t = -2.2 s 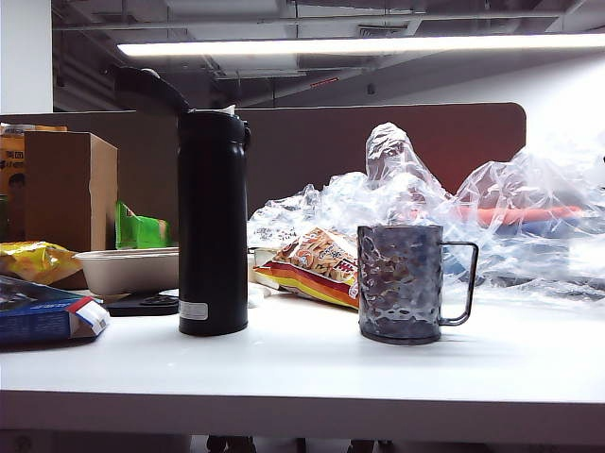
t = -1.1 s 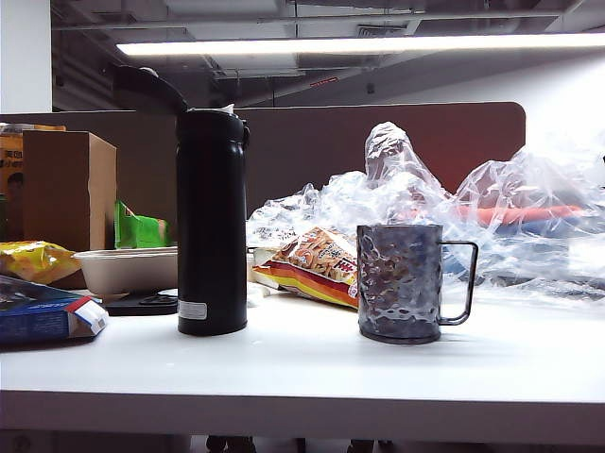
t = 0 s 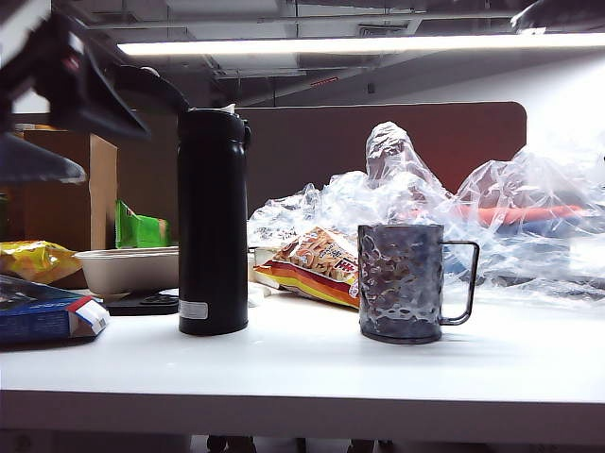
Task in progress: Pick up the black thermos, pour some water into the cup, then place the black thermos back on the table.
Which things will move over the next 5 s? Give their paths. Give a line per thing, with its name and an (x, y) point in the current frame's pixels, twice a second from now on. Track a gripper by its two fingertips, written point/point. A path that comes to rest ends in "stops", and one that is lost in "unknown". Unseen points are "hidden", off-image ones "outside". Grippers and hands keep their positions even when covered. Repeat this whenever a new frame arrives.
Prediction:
black thermos: (211, 216) (211, 216) (211, 216) (215, 216) (214, 217) (214, 217) (240, 207) (284, 185) (300, 189) (306, 190) (309, 180)
robot's left gripper: (74, 168)/(146, 132) (116, 209)/(187, 182) (139, 214)/(209, 189) (177, 238)/(244, 218) (196, 234)/(260, 215) (187, 249)/(254, 232) (195, 237)/(245, 224) (275, 197)/(314, 197) (280, 193)/(297, 228) (296, 189)/(304, 231) (302, 166)/(303, 213)
robot's right gripper: outside/(520, 27) (451, 16)/(517, 44) (452, 19)/(518, 43) (455, 24)/(522, 44) (457, 39)/(524, 57) (458, 41)/(525, 55) (464, 60)/(531, 72) (463, 54)/(530, 66) (452, 109)/(516, 112) (447, 130)/(510, 132) (453, 155)/(514, 158)

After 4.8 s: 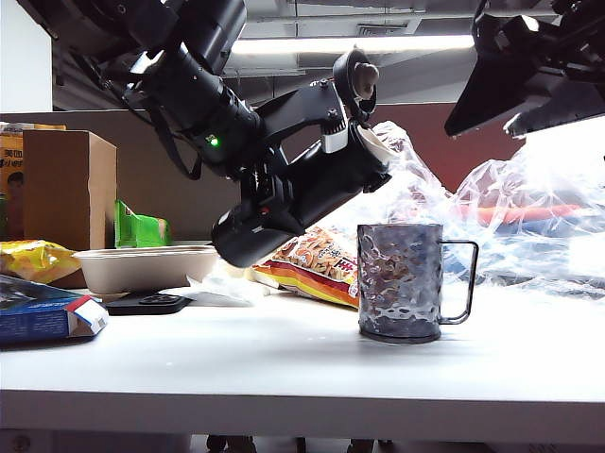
black thermos: (304, 189) (313, 171) (316, 158) (317, 151) (316, 149) (315, 149) (307, 146) (289, 169) (299, 158) (251, 146) (214, 175)
robot's left gripper: (298, 187)/(304, 229) (309, 158)/(296, 209) (315, 131)/(301, 184) (320, 125)/(302, 178) (320, 123)/(301, 176) (320, 123)/(301, 175) (310, 123)/(309, 175) (272, 180)/(311, 198) (285, 177)/(330, 174) (238, 160)/(285, 153) (180, 197)/(231, 196)
robot's right gripper: (446, 133)/(509, 134) (450, 155)/(510, 159) (450, 155)/(510, 159) (451, 157)/(511, 161) (452, 158)/(512, 163) (452, 158)/(512, 163) (452, 158)/(512, 163) (449, 156)/(508, 163) (455, 128)/(514, 137) (460, 129)/(520, 139) (460, 129)/(520, 139)

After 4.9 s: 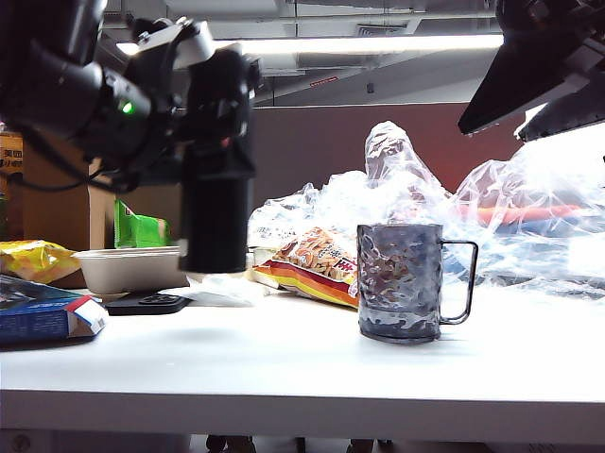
black thermos: (217, 158) (206, 216) (216, 217) stops
robot's left gripper: (200, 177)/(250, 173) (191, 231)/(242, 226) (195, 250)/(259, 244) (152, 207)/(195, 193) (114, 108)/(118, 105) (52, 124)/(56, 121) (32, 222)/(37, 220) (30, 230)/(34, 228) (28, 234)/(33, 231) outside outside
robot's right gripper: (460, 129)/(520, 139) (461, 131)/(520, 141) (461, 131)/(520, 141) (511, 162)/(526, 164) (563, 111)/(564, 112) (593, 154)/(595, 155) (599, 241)/(601, 242) (599, 239)/outside (603, 233)/outside outside outside

